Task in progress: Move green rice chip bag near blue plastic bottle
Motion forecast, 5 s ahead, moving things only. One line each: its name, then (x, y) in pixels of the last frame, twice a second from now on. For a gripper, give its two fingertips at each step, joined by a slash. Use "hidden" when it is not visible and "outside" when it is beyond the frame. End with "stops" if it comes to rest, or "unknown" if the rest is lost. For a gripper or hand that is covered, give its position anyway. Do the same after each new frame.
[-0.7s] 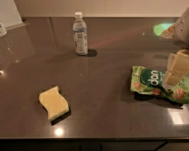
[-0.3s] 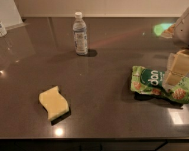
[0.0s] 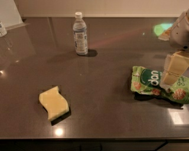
green rice chip bag: (161, 85) (161, 85) (161, 85) (161, 85) (161, 85) (161, 85) (158, 82) (152, 77) (147, 73) (134, 66) (121, 59)
robot gripper: (164, 88)/(159, 38) (166, 90)/(161, 45) (170, 95)/(164, 53) (174, 103)/(169, 60) (175, 106)/(170, 65) (171, 103)/(167, 71) (165, 96)/(163, 70) (159, 87)/(157, 67) (152, 79)/(152, 64) (140, 72)/(139, 57) (127, 64)/(126, 51)

